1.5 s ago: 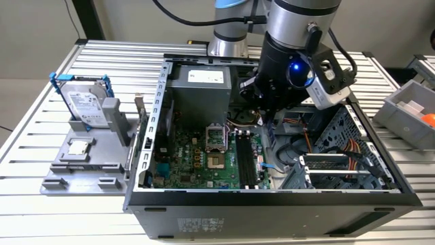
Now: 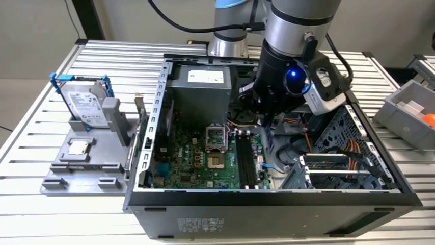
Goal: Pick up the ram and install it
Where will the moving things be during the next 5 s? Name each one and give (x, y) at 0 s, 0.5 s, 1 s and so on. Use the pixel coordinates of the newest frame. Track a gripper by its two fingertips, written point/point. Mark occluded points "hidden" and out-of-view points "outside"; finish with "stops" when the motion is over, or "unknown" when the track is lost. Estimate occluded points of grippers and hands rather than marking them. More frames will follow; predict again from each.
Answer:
RAM stick: (268, 137) (267, 138) (267, 138) (267, 139) (266, 140) (266, 142) (265, 143) (265, 144) (264, 145) (263, 146) (262, 149)
gripper: (265, 124)/(265, 124) (265, 125)/(265, 125) (265, 125)/(265, 125) (264, 126)/(264, 126) (264, 127)/(264, 127) (263, 129)/(263, 129) (263, 130)/(263, 130) (263, 131)/(263, 131) (262, 133)/(262, 133) (261, 135)/(261, 135) (260, 137)/(260, 137)

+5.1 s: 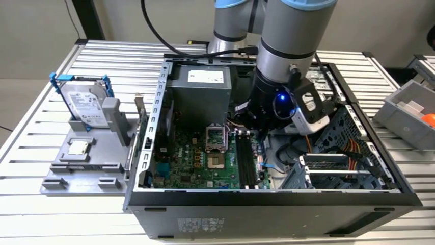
RAM stick: (262, 149) (261, 150) (260, 151) (260, 152) (259, 153) (258, 155) (258, 156) (258, 157) stops
gripper: (260, 138)/(260, 138) (259, 140)/(259, 140) (259, 140)/(259, 140) (259, 140)/(259, 140) (259, 142)/(259, 142) (258, 143)/(258, 143) (258, 146)/(258, 146) (257, 147)/(257, 147) stops

